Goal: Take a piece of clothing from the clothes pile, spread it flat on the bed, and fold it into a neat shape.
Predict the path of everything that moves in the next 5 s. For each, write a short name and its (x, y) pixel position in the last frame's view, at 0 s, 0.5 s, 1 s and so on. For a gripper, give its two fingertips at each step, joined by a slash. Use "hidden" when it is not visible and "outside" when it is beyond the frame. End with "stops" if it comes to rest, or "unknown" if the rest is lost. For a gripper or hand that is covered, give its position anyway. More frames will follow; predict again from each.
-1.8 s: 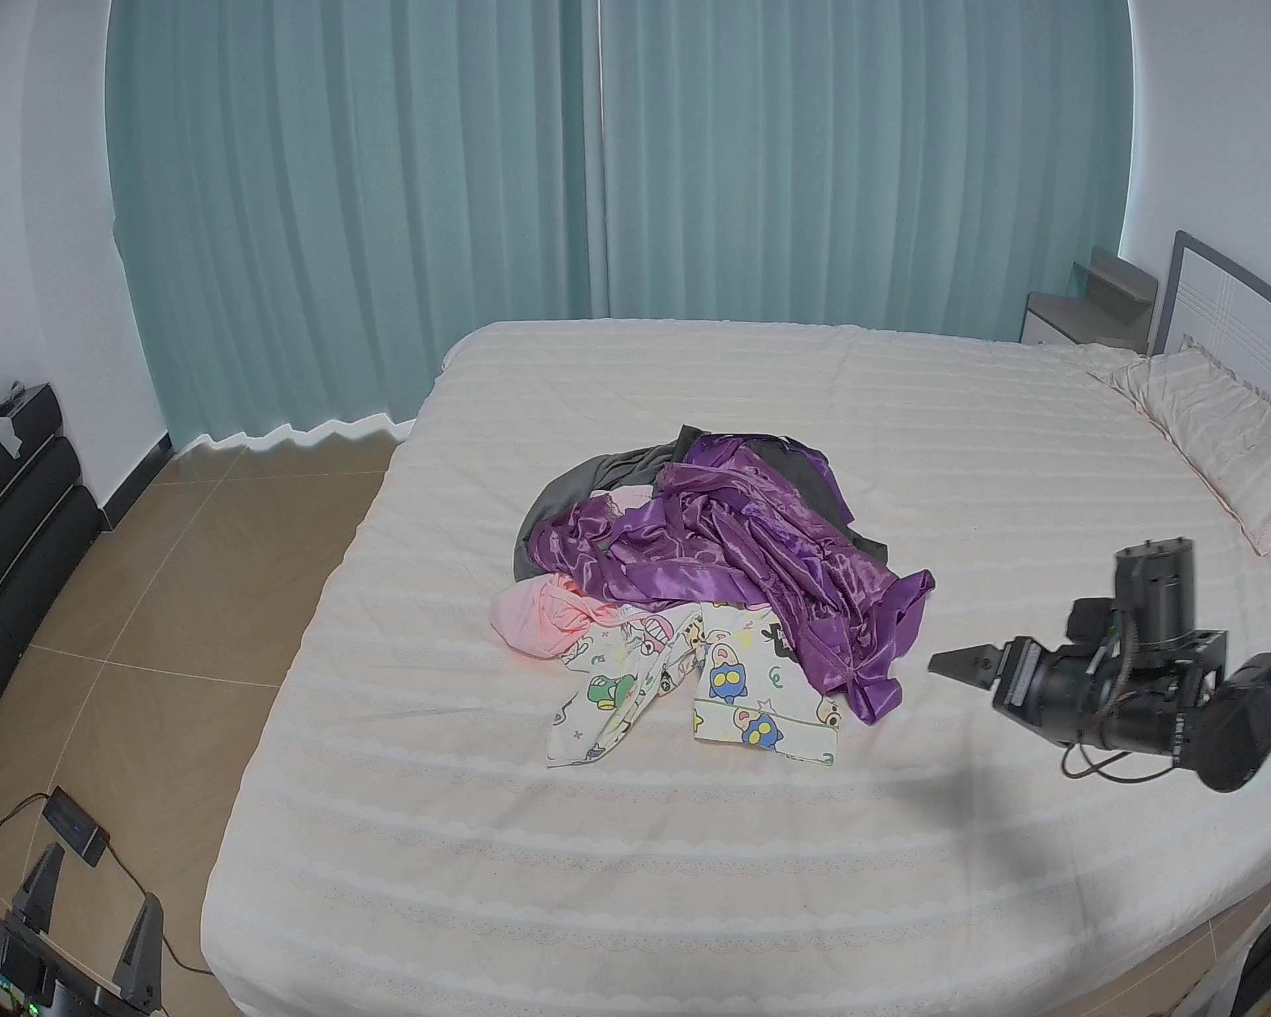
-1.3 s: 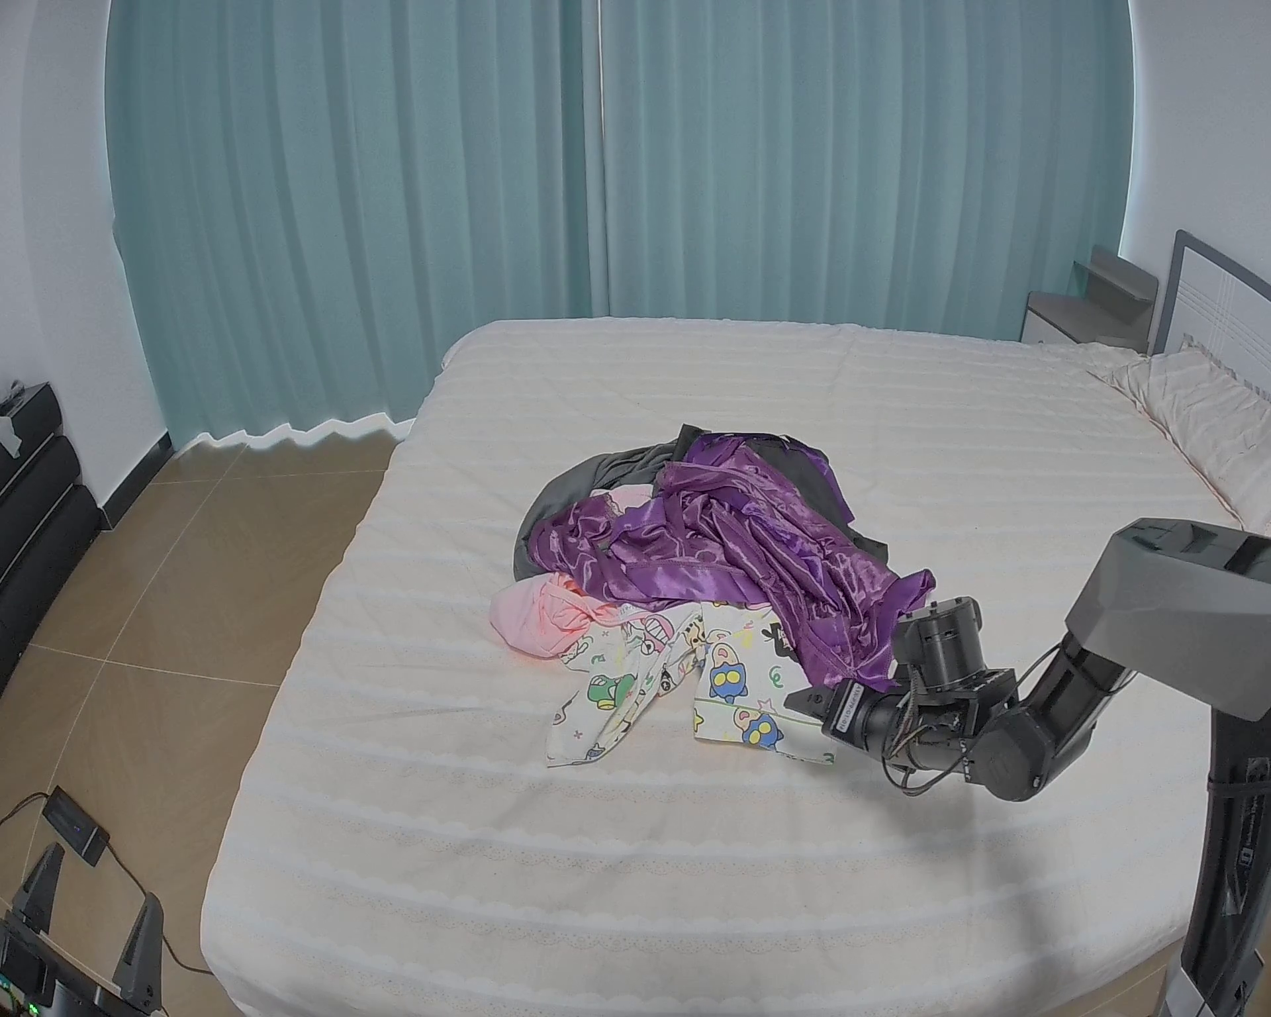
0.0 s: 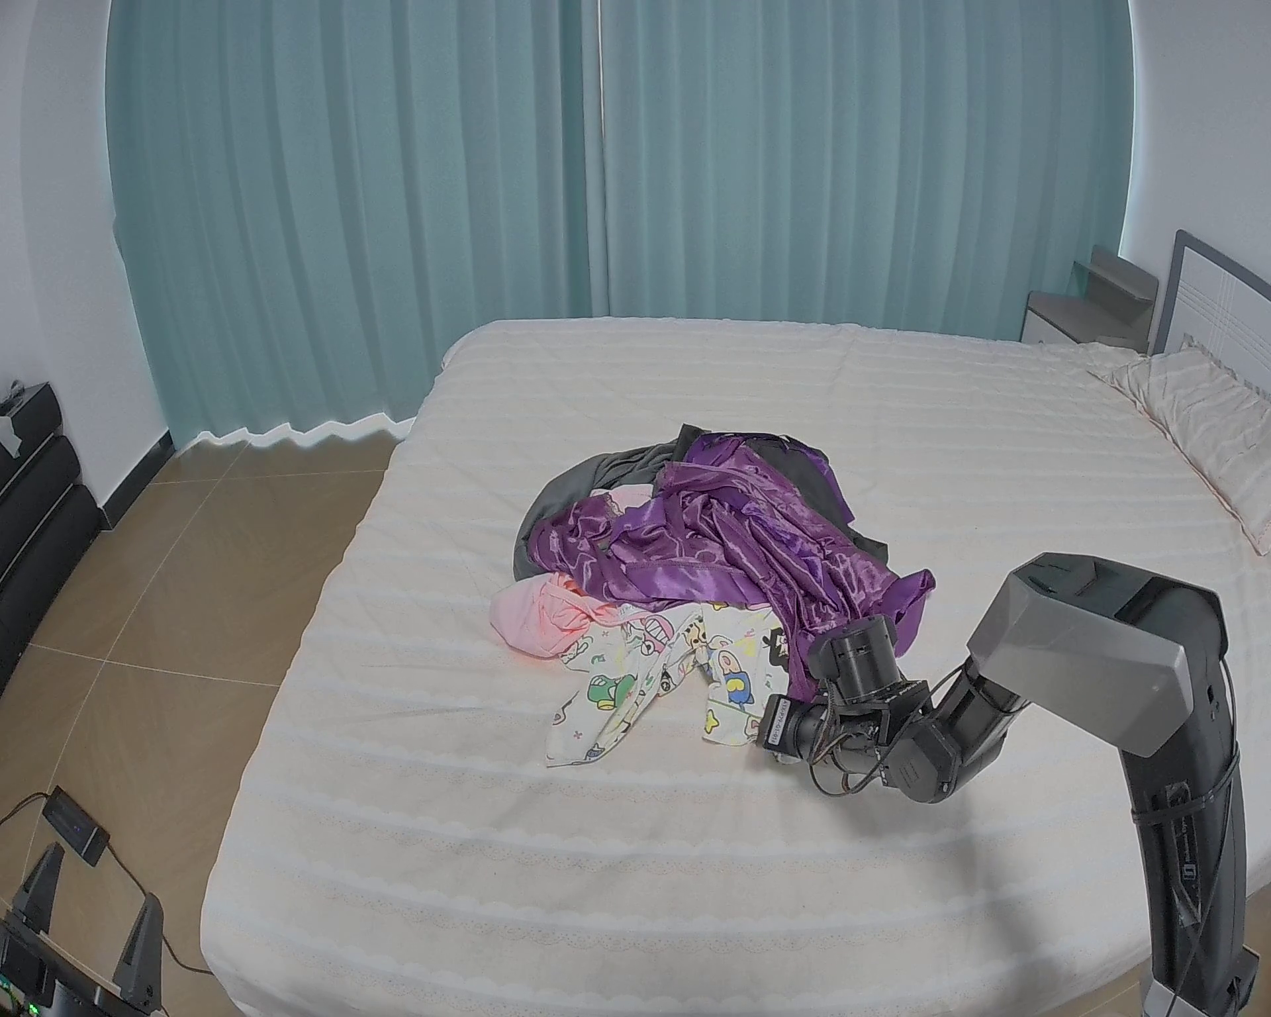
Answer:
white cartoon-print shirt: (689, 669) (707, 666) (730, 667) (771, 679) (801, 678) (829, 669) (846, 657) (854, 648) (835, 650) (817, 653) (798, 655)
robot's left gripper: (61, 846)/(151, 895) (61, 846)/(151, 895) (60, 845)/(152, 896) (43, 761)/(130, 844) (225, 671)/(320, 755) (467, 683)/(572, 744) (611, 748)/(708, 782) (603, 733)/(694, 757) (631, 740)/(635, 741) (536, 658)/(540, 657) (464, 504)/(469, 503)
robot's right gripper: (764, 724)/(777, 728) (806, 734)/(811, 736) (863, 719)/(867, 720) (931, 653)/(934, 654) (970, 569)/(972, 571) (992, 505)/(993, 508) (997, 444)/(998, 448) (1003, 419)/(1003, 423) (1010, 432)/(1011, 436) (1000, 532)/(1001, 535) (1021, 425)/(1022, 430)

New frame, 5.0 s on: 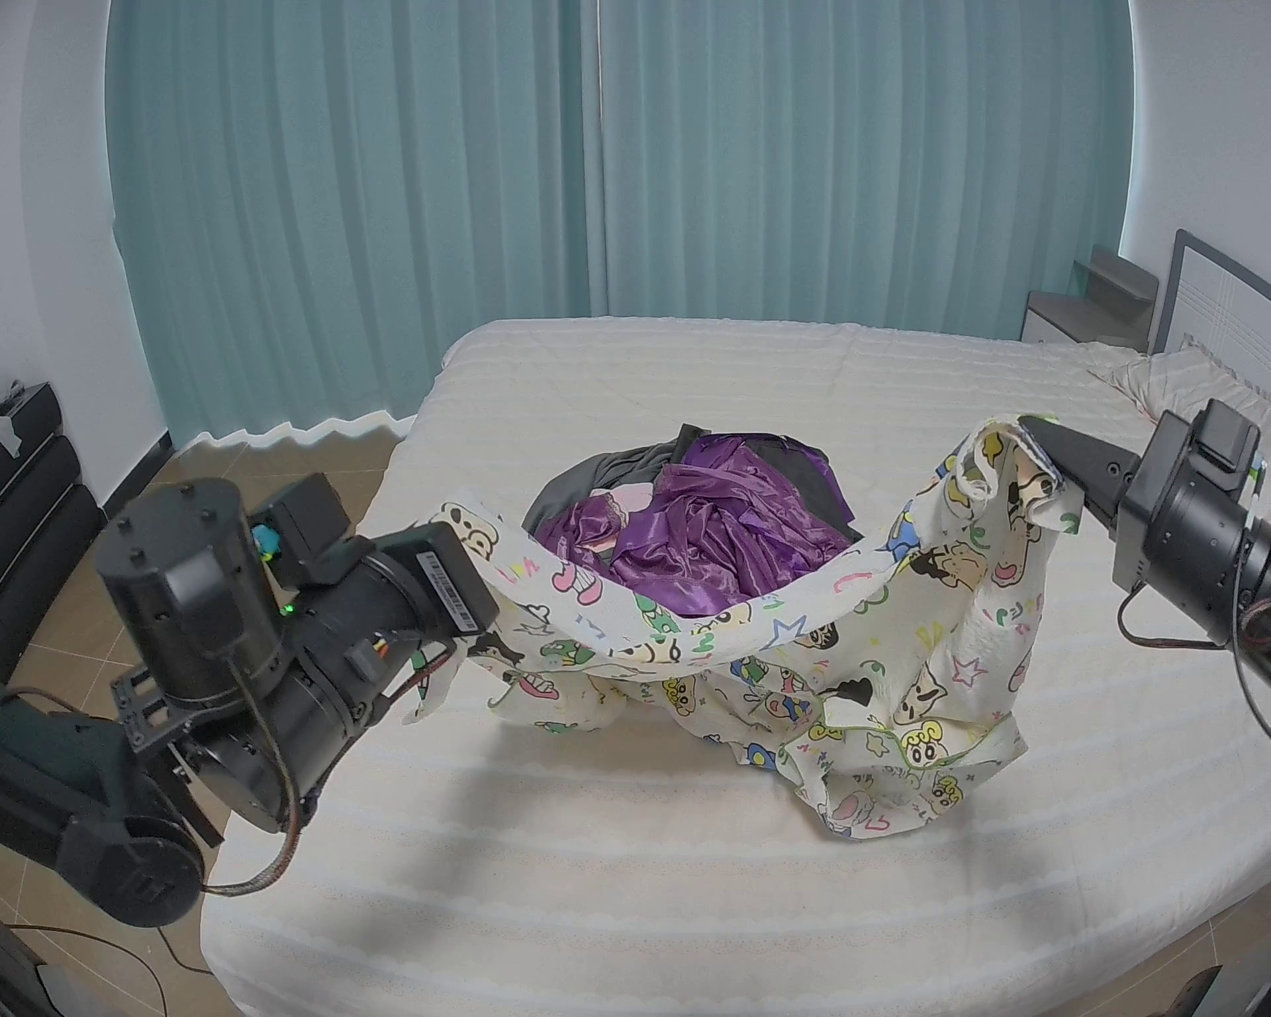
white cartoon-print shirt: (798, 655) (770, 717) (760, 753) (749, 735) (741, 723) (734, 716) (715, 714) (705, 722) (709, 733) (710, 740) (708, 745)
robot's left gripper: (464, 504)/(469, 503) (474, 588)/(479, 587) (515, 657)/(520, 655) (531, 673)/(536, 671) (537, 664)/(542, 662) (538, 646)/(542, 644) stops
robot's right gripper: (1021, 425)/(1022, 430) (994, 535)/(995, 540) (925, 621)/(927, 626) (928, 618)/(929, 623) (936, 601)/(937, 606) (933, 610)/(935, 615) (942, 602)/(943, 608) (951, 596)/(952, 601) stops

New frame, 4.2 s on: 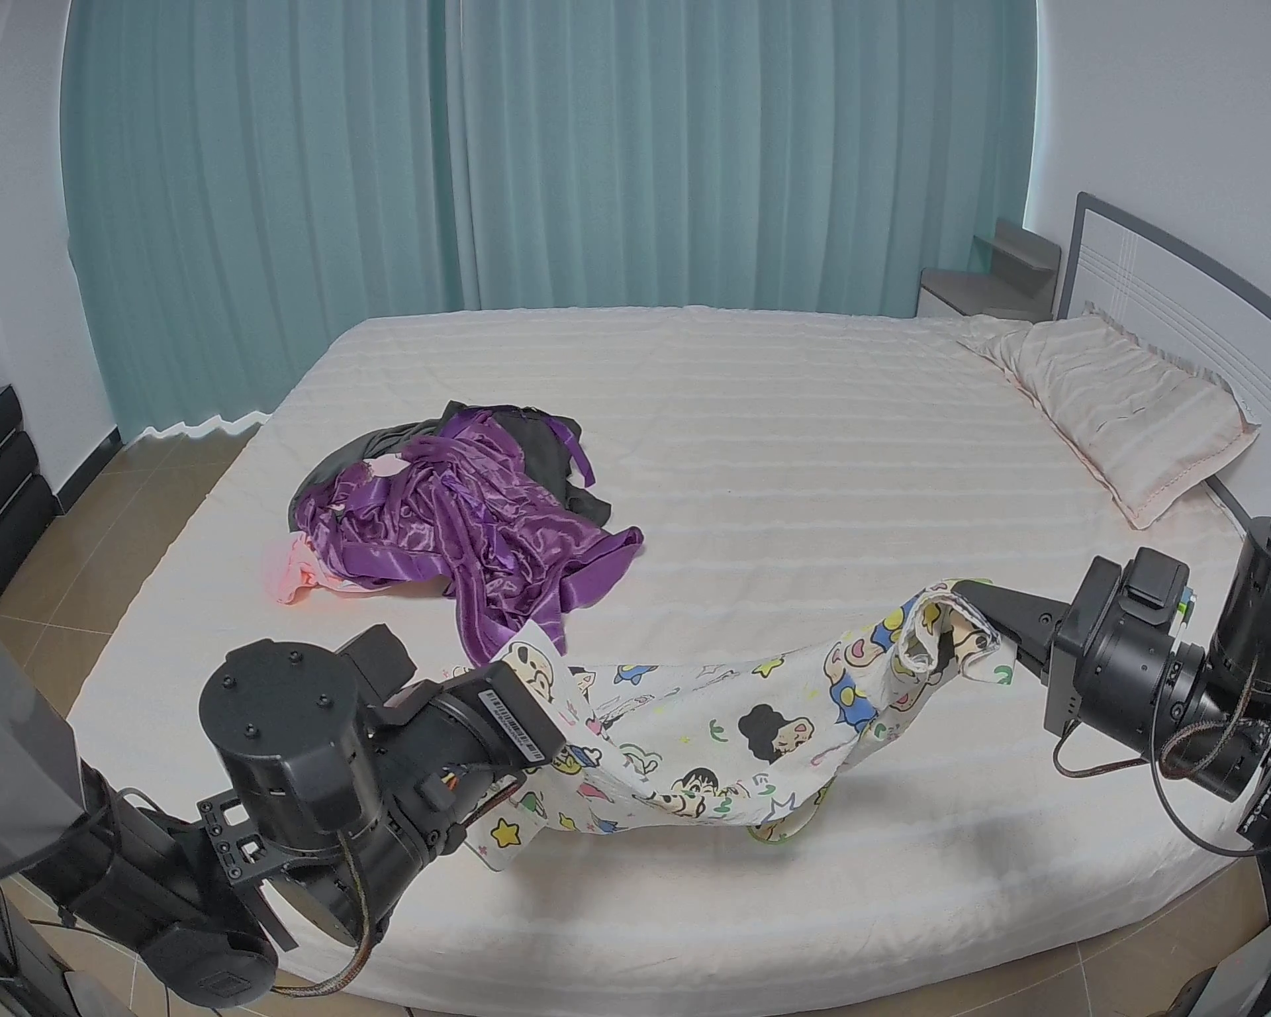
white cartoon-print shirt: (711, 737) (709, 742) (707, 747) (705, 753) (705, 757) (701, 756) (705, 744) (756, 750) (751, 725) (733, 692) (711, 714)
robot's left gripper: (536, 643)/(540, 641) (536, 643)/(541, 641) (535, 642)/(540, 640) (534, 643)/(539, 641) (534, 644)/(538, 642) (513, 632)/(517, 630) (465, 619)/(470, 617) (360, 583)/(365, 581) (252, 494)/(255, 491) (315, 527)/(320, 525) (383, 503)/(387, 500)
robot's right gripper: (957, 591)/(958, 596) (957, 593)/(958, 598) (957, 594)/(958, 600) (956, 596)/(957, 602) (955, 600)/(956, 605) (948, 599)/(949, 604) (989, 588)/(989, 593) (1141, 572)/(1136, 576) (1262, 416)/(1255, 421) (1093, 354)/(1091, 360) (983, 349)/(983, 354)

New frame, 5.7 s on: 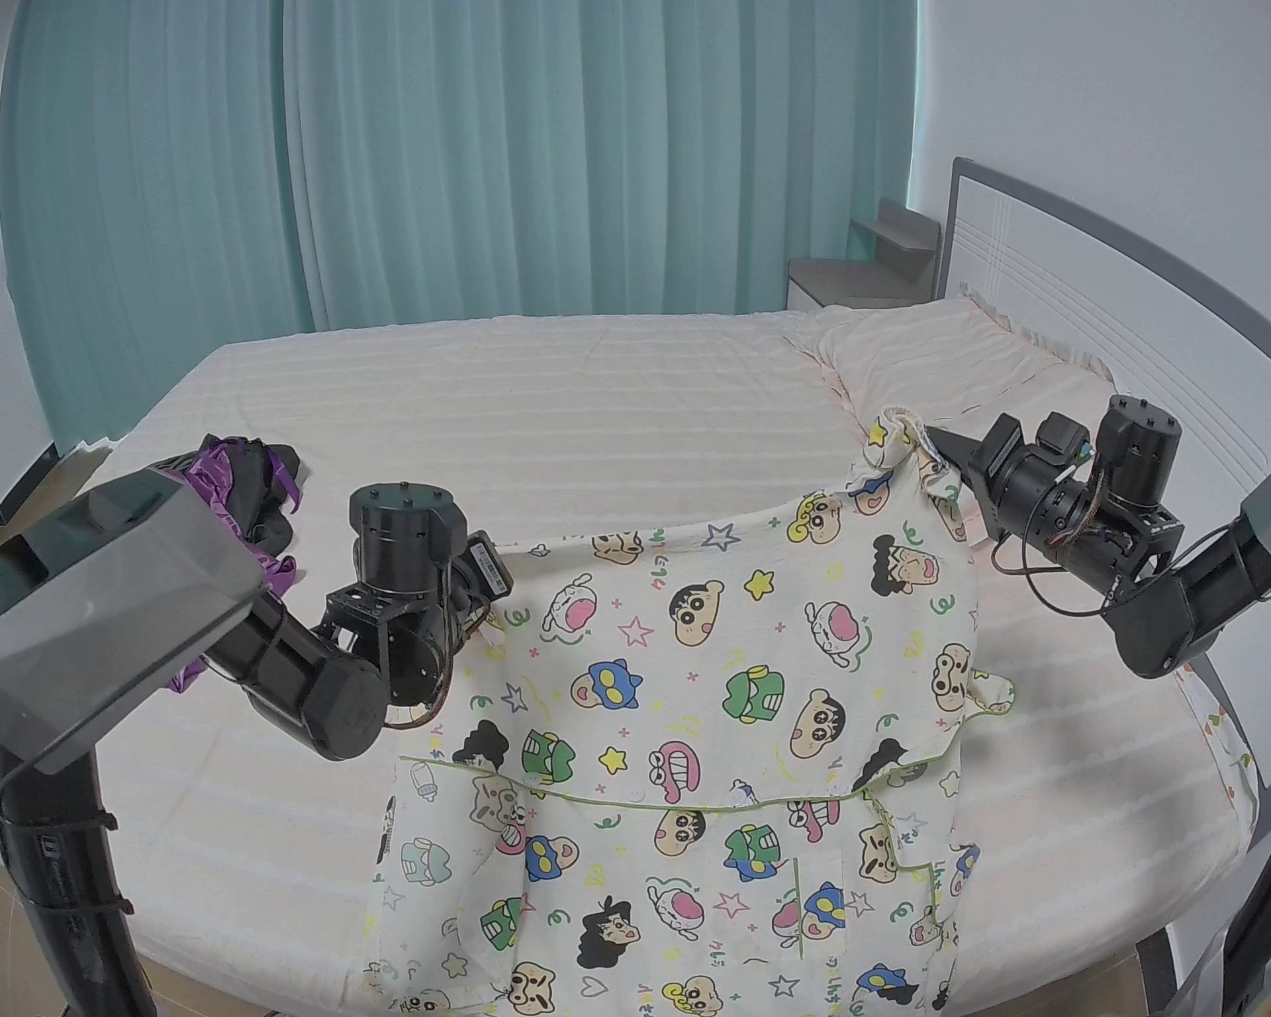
white cartoon-print shirt: (681, 765) (682, 790) (683, 808) (682, 816) (679, 822) (679, 822) (679, 822) (679, 822) (679, 822) (678, 806) (676, 799)
robot's left gripper: (454, 555)/(458, 553) (472, 593)/(476, 591) (481, 631)/(485, 629) (460, 656)/(505, 633) (407, 650)/(477, 607) (361, 633)/(428, 577) (321, 707)/(371, 623) (326, 723)/(371, 634) (353, 739)/(405, 655) (361, 754)/(415, 672) (361, 753)/(415, 671)
robot's right gripper: (924, 437)/(925, 441) (910, 496)/(912, 500) (896, 540)/(898, 544) (873, 533)/(902, 578) (897, 530)/(933, 588) (968, 607)/(1007, 665) (1008, 717)/(1058, 750) (975, 729)/(1017, 776) (954, 751)/(993, 804) (945, 727)/(980, 787) (925, 702)/(960, 763)

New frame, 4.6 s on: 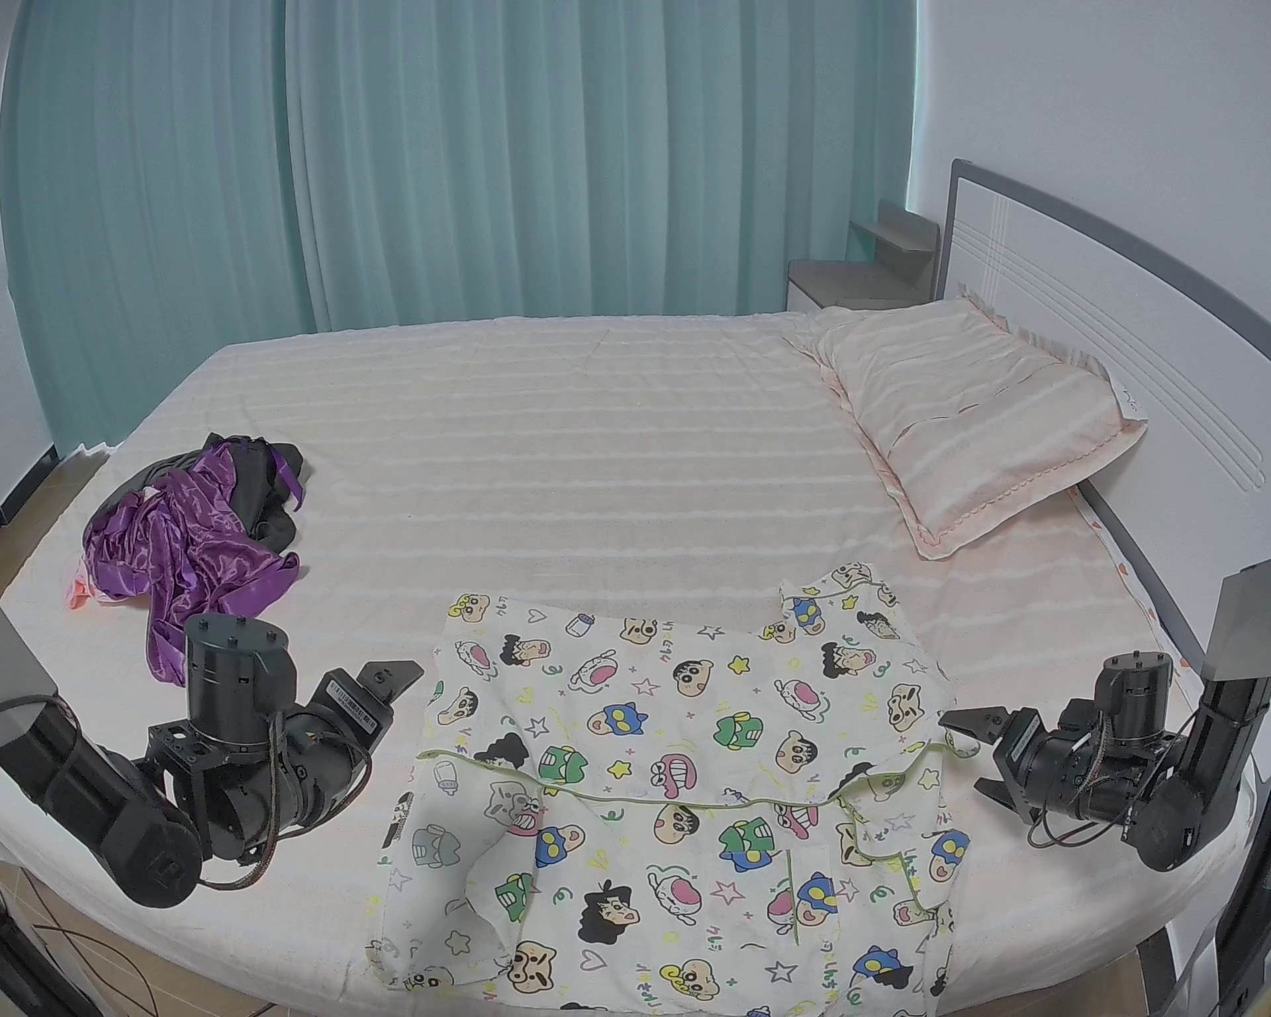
robot's right gripper: (944, 720)/(978, 782) (922, 702)/(957, 759) (944, 720)/(945, 722) (913, 680)/(916, 682) (867, 645)/(870, 647) (807, 659)/(853, 691) (813, 647)/(879, 694) (862, 645)/(926, 698) (946, 701)/(1010, 735) (916, 742)/(988, 752) (882, 763)/(961, 764)

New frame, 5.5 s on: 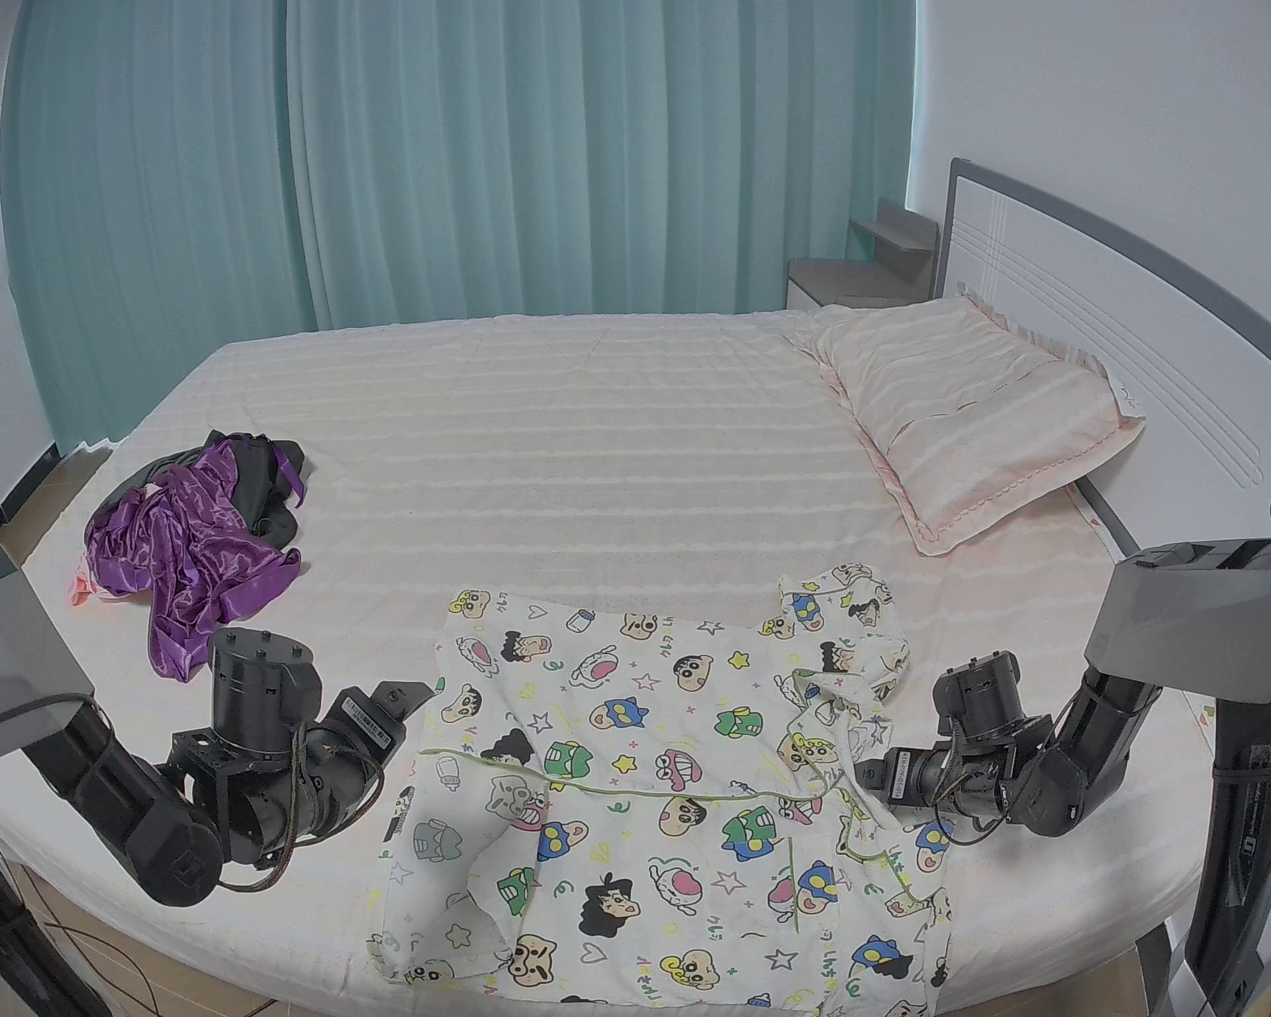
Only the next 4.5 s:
white cartoon-print shirt: (667, 799) (669, 799) (674, 799) (686, 797) (698, 795) stops
robot's right gripper: (856, 770)/(936, 777) (889, 773)/(895, 775) (917, 755)/(921, 756) (981, 729)/(985, 730) (1015, 728)/(1018, 730) (1006, 694)/(1065, 726) (963, 666)/(1016, 717) (894, 646)/(944, 703) (896, 611)/(941, 668) (894, 627)/(939, 683)

